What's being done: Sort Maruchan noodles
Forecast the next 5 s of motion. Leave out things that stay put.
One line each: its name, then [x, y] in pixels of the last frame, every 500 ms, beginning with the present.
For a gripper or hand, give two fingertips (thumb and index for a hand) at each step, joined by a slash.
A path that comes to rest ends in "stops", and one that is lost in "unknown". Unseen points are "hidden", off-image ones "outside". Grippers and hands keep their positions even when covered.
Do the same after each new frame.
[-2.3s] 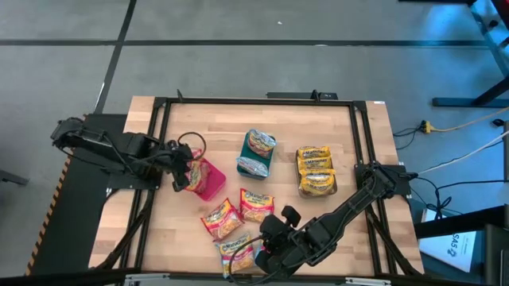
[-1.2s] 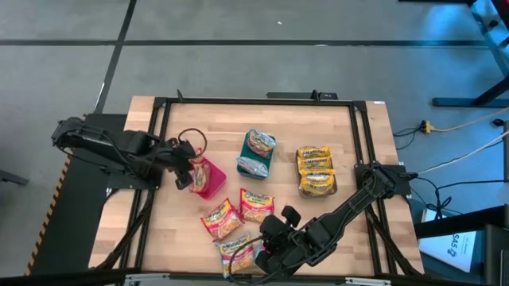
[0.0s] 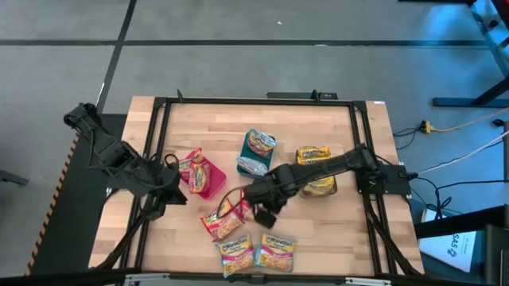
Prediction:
blue Maruchan noodle packet: [276, 253] [276, 253] [276, 253] [278, 247] [274, 215] [258, 160] [259, 152] [258, 158] [258, 161] stops
blue Maruchan noodle packet: [252, 166] [252, 166] [252, 166] [252, 166] [252, 166] [252, 166] [252, 166] [252, 171] [253, 174] stops
passerby's hand: outside outside outside outside outside outside outside [475, 83]/[480, 90] [432, 84]/[436, 90] [363, 60]/[367, 68] [256, 34]/[260, 41]
robot's left gripper: [187, 201]/[186, 204] [187, 200]/[187, 203] [189, 202]/[188, 204] [188, 202]/[188, 204] [188, 201]/[187, 203] [188, 201]/[187, 203] [189, 198]/[189, 201] [191, 194]/[190, 197] [191, 193]/[191, 196] stops
robot's right gripper: [273, 207]/[275, 204] [273, 242]/[276, 231] [273, 246]/[276, 235] [273, 242]/[273, 242] [269, 218]/[269, 218] [259, 146]/[259, 146] [254, 140]/[254, 140] [251, 148]/[251, 148] [249, 154]/[250, 152] [258, 158]/[263, 151] [266, 167]/[268, 164]

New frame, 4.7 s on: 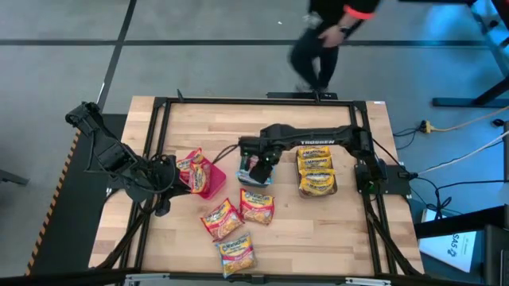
passerby's hand: [320, 37]/[324, 45] [214, 32]/[218, 39] [146, 30]/[152, 35] [98, 29]/[106, 33] outside outside outside outside outside outside outside
robot's right gripper: [265, 167]/[269, 161] [264, 171]/[265, 168] [265, 170]/[266, 168] [264, 199]/[265, 196] [243, 236]/[244, 232] [245, 244]/[250, 236] [239, 253]/[244, 247] [233, 245]/[238, 240] [243, 248]/[250, 243] stops

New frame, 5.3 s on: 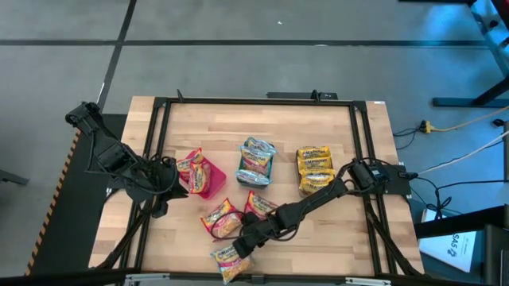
blue Maruchan noodle packet: [232, 261] [229, 263] [220, 239] [226, 205] [243, 176] [255, 158] [258, 159] [260, 160] [258, 163] [255, 163] [254, 162]
robot's right gripper: [240, 250]/[246, 245] [243, 247]/[243, 247] [227, 244]/[227, 244] [242, 186]/[242, 186] [250, 154]/[250, 154] [250, 147]/[250, 147] [264, 152]/[266, 149] [266, 161]/[272, 149] [261, 162]/[263, 158] [254, 167]/[254, 166] [252, 177]/[252, 177]

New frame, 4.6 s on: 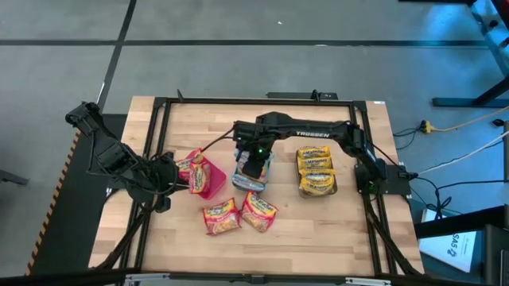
blue Maruchan noodle packet: [252, 168] hidden hidden hidden hidden hidden hidden [256, 153] stops
blue Maruchan noodle packet: [254, 163] [253, 162] [252, 160] hidden hidden hidden hidden hidden [258, 144] stops
blue Maruchan noodle packet: hidden hidden [255, 149] [256, 145] [258, 139] [258, 138] [258, 137] [258, 136] [258, 135] hidden hidden
blue Maruchan noodle packet: [248, 182] [248, 181] [249, 179] [251, 174] [254, 168] [255, 166] stops
teal plastic container: [252, 169] [252, 169] [252, 168] [254, 163] [255, 158] [256, 156] stops
robot's right gripper: [254, 168]/[254, 167] [252, 177]/[252, 177] [252, 180]/[252, 180] [256, 171]/[256, 171] [257, 163]/[257, 163] [260, 163]/[260, 163] [260, 167]/[262, 162] [255, 161]/[259, 155] [252, 155]/[253, 152] stops

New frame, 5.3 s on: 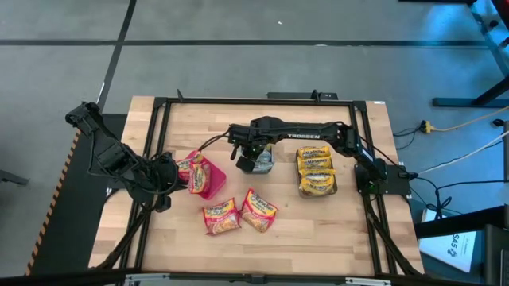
robot's left gripper: [187, 185]/[187, 188] [186, 188]/[186, 191] [186, 188]/[186, 191] [186, 188]/[186, 190] [186, 188]/[186, 190] [186, 187]/[186, 190] [186, 187]/[186, 190] [186, 187]/[186, 190] [186, 188]/[186, 190] [185, 188]/[185, 191] [199, 199]/[199, 202]
robot's right gripper: [251, 154]/[252, 152] [254, 154]/[255, 152] [253, 154]/[254, 151] [261, 152]/[263, 149] [268, 158]/[270, 156] [261, 154]/[263, 152] [256, 154]/[258, 151] [253, 157]/[255, 154] [257, 151]/[259, 148] [269, 191]/[270, 188] [258, 221]/[258, 217]

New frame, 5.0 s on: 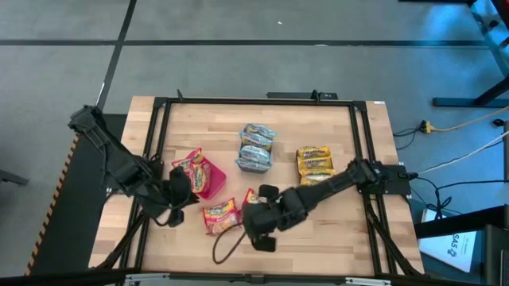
pink Maruchan noodle packet: [199, 176] [199, 176] [199, 176] [199, 176] [200, 176] [203, 176] [210, 179] stops
robot's left gripper: [199, 199]/[199, 202] [189, 194]/[190, 196] [190, 178]/[192, 180] [191, 170]/[195, 173] [195, 176]/[200, 179] [197, 178]/[198, 179] [211, 181]/[212, 181] [216, 182]/[218, 183] [193, 213]/[194, 214] [170, 218]/[172, 222] [168, 216]/[170, 220]
robot's right gripper: [258, 221]/[258, 217] [237, 208]/[238, 205] [231, 201]/[233, 198] [235, 197]/[236, 193] [239, 185]/[240, 182] [239, 182]/[239, 179] [239, 181]/[239, 178] [240, 183]/[241, 179] [263, 194]/[263, 191] [262, 208]/[264, 196] [258, 201]/[261, 189]

